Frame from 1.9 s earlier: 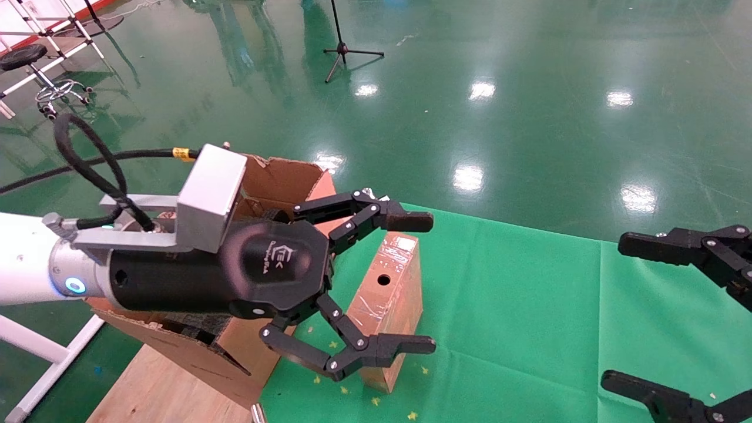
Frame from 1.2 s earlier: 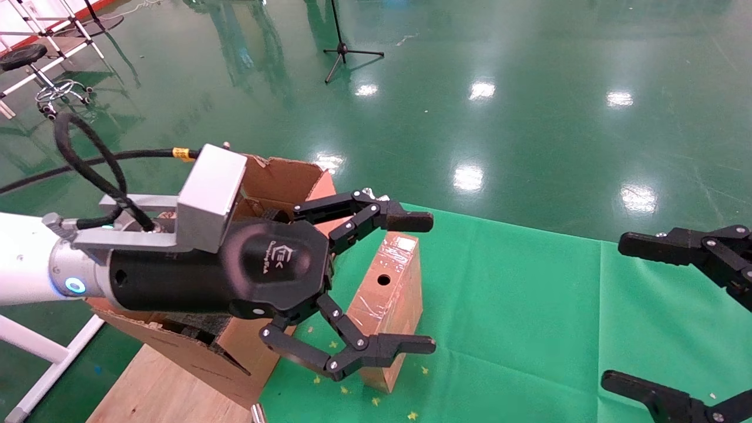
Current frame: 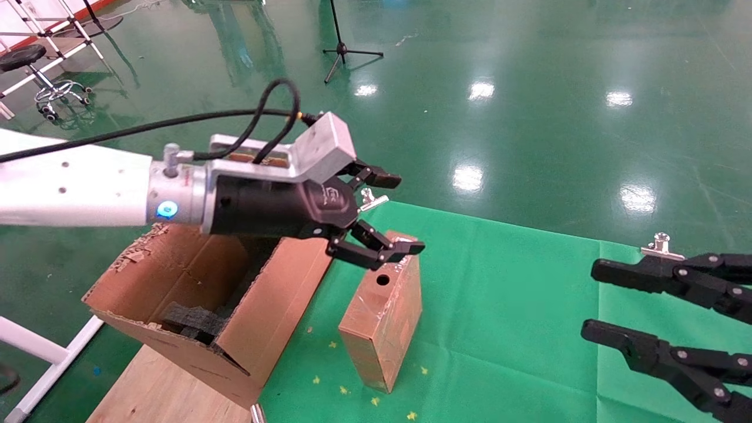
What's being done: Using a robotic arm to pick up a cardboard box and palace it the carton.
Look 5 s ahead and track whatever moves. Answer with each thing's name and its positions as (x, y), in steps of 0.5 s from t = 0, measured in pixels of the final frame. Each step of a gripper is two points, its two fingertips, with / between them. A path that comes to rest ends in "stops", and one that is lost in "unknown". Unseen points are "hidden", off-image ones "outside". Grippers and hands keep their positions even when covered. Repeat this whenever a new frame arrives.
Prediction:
small taped cardboard box: (383, 309) (383, 309) (383, 309) (383, 309) (382, 309) (381, 308) (343, 239) (297, 153) (244, 109) (180, 209) (183, 227)
robot's left gripper: (415, 263)/(400, 208) (402, 263)/(374, 226) (417, 291)/(381, 260) (418, 312)/(385, 275) (412, 306)/(382, 266) (413, 307)/(385, 271) (410, 297)/(392, 274) (373, 170)/(364, 160) (235, 97)/(227, 90) (194, 172)/(187, 166) (183, 187)/(175, 181)
robot's right gripper: outside outside/(750, 402) (748, 417)/(749, 409) (748, 417)/(749, 409) (748, 418)/(749, 407) outside outside outside outside stops

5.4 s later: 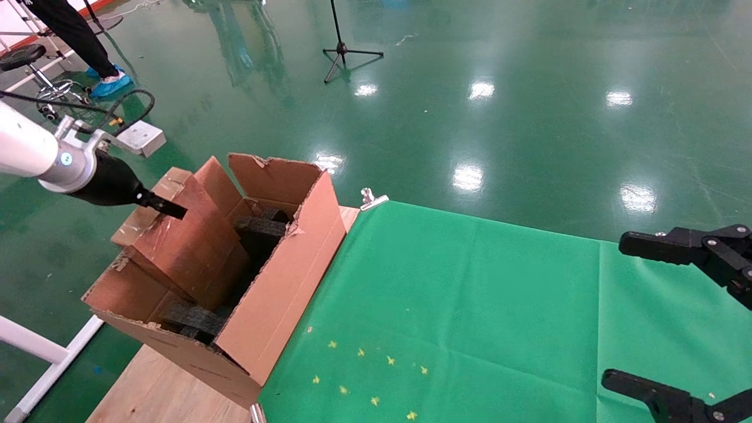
small taped cardboard box: (184, 241) (188, 258) (193, 271) (198, 278) (199, 280) (220, 287) (234, 293) stops
robot's left gripper: (184, 215)/(177, 210) (186, 245)/(180, 241) (196, 263)/(191, 258) (205, 269)/(200, 265) (206, 269)/(199, 263) (207, 266)/(192, 254) (219, 221)/(194, 199) (237, 221)/(212, 193) (300, 230)/(279, 199) (359, 247)/(343, 207) (406, 284)/(396, 222)

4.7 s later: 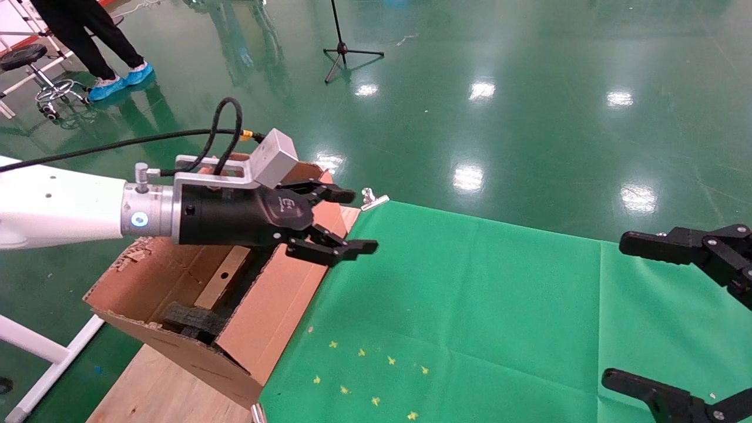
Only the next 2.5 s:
robot's left gripper: (380, 259)/(366, 212) (420, 311)/(414, 234) (430, 393)/(437, 272) (430, 385)/(436, 268) (430, 379)/(435, 265) (430, 378)/(435, 265)

